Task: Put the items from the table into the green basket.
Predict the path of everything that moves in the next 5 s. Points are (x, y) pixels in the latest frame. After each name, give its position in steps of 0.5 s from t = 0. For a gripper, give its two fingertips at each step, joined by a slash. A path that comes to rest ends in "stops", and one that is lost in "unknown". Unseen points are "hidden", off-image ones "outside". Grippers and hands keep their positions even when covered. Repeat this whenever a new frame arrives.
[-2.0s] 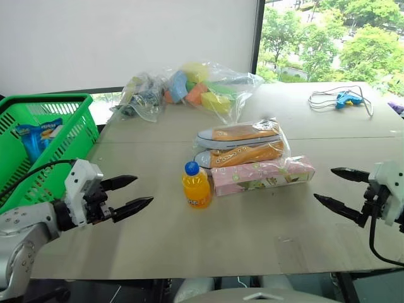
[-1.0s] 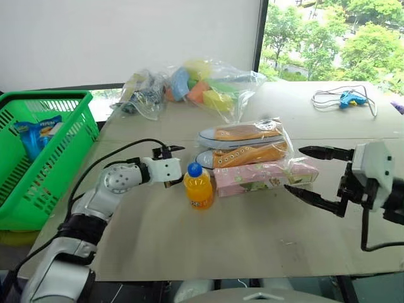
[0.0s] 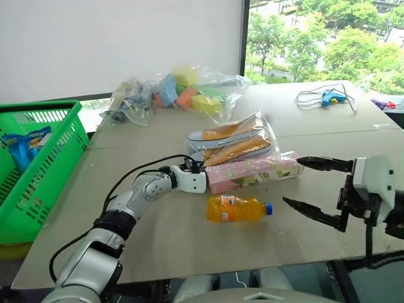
orange sneakers in plastic bag: (232, 143) (129, 68) (155, 105) (149, 113) (143, 121) (137, 124) (134, 125) (151, 119) (160, 116) (157, 117) (162, 116)
orange soda bottle: (238, 209) (235, 212) (245, 211) (241, 211) (237, 210) (222, 196) (207, 180) (68, 71) (26, 110) (38, 116) hidden
long pink box: (254, 172) (250, 172) (264, 175) (259, 174) (253, 173) (250, 172) (248, 171) (263, 174) (266, 174) (264, 173) (268, 174)
left gripper: (208, 159)/(211, 168) (121, 95)/(131, 103) (133, 104)/(155, 124) (175, 143)/(188, 169) (217, 181)/(220, 213) (209, 177)/(214, 206) (196, 168)/(204, 194) (62, 73)/(84, 85) (21, 114)/(41, 123) (33, 117)/(55, 124) (42, 103)/(72, 99)
right gripper: (296, 160)/(283, 198) (286, 160)/(273, 199) (278, 154)/(267, 193) (292, 168)/(283, 208) (306, 182)/(299, 223) (297, 160)/(293, 198) (285, 130)/(282, 165) (233, 98)/(240, 138) (234, 64)/(227, 105) (231, 64)/(221, 103) (235, 76)/(227, 113)

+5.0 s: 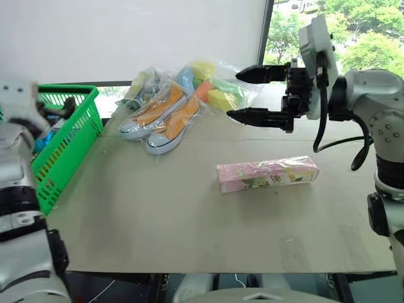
orange sneakers in plastic bag: (162, 116) (139, 119) (95, 142) (91, 147) (93, 148) (106, 140) (129, 130) (153, 123) (158, 121) (162, 120) (154, 122)
long pink box: (268, 174) (251, 172) (220, 173) (216, 171) (214, 174) (204, 166) (126, 128) (27, 96) (14, 113) (13, 139) (21, 149)
left gripper: (42, 103)/(72, 99) (205, 129)/(220, 149) (231, 156)/(238, 177) (224, 157)/(229, 174) (217, 162)/(224, 179) (202, 160)/(210, 173) (124, 126)/(137, 136) (25, 99)/(42, 107) (11, 116)/(25, 124) (0, 131)/(18, 138) (81, 144)/(99, 155)
right gripper: (235, 76)/(227, 113) (295, 111)/(280, 140) (315, 136)/(294, 163) (316, 140)/(296, 168) (308, 144)/(291, 172) (299, 138)/(283, 166) (270, 123)/(258, 149) (243, 113)/(235, 140) (238, 109)/(231, 138) (234, 106)/(227, 136) (276, 132)/(264, 156)

